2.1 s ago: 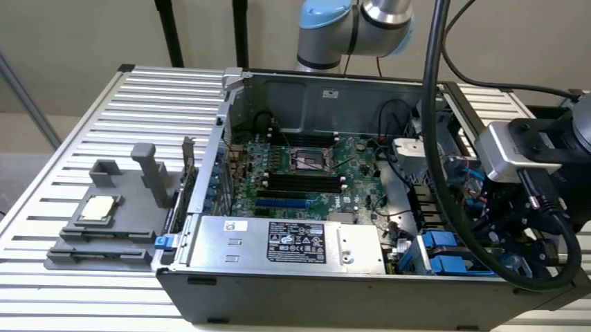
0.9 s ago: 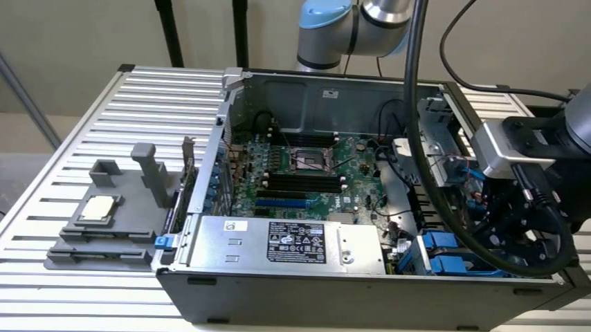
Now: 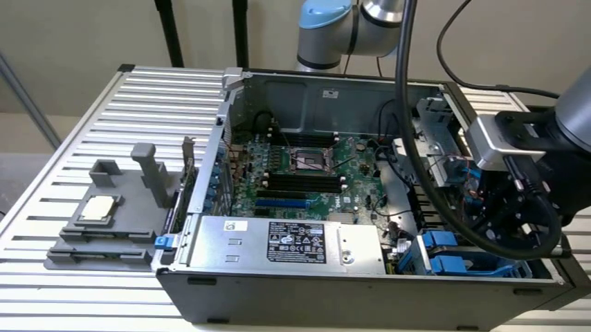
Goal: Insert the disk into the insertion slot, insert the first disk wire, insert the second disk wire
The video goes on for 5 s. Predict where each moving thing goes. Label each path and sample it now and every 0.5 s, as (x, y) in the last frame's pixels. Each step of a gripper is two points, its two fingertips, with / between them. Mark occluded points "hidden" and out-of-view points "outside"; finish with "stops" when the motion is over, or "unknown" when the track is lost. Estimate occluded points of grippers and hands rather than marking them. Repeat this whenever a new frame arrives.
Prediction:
gripper: (478, 234)/(480, 239) (479, 235)/(481, 240) (480, 236)/(482, 241) (482, 229)/(486, 240) (492, 219)/(497, 230) (499, 208)/(505, 220) (488, 204)/(493, 216) (481, 198)/(486, 211) (477, 195)/(484, 212) (479, 197)/(487, 214) (479, 201)/(487, 218)

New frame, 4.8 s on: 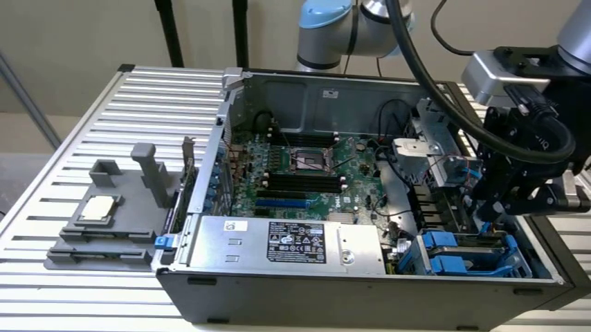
gripper: (479, 200)/(487, 217) (479, 203)/(486, 219) (481, 209)/(486, 219) (483, 213)/(485, 217) (484, 221)/(487, 226) (478, 227)/(480, 232) (473, 226)/(475, 231) (473, 228)/(475, 233) (471, 230)/(474, 235) stops

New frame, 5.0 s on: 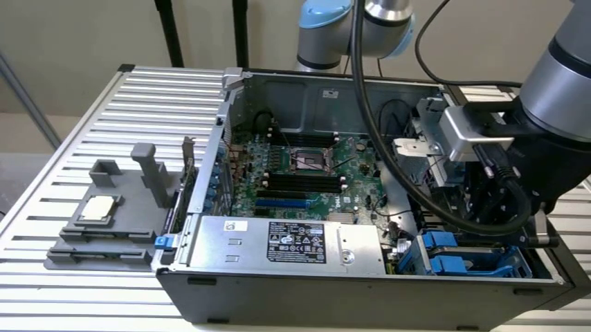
gripper: (470, 232)/(472, 237) (469, 232)/(472, 237) (469, 232)/(471, 237) (469, 232)/(471, 237) (469, 231)/(471, 236) (469, 232)/(471, 236) (468, 233)/(470, 238) (467, 233)/(470, 239) (469, 228)/(473, 238) (468, 226)/(473, 237) (455, 226)/(460, 237)

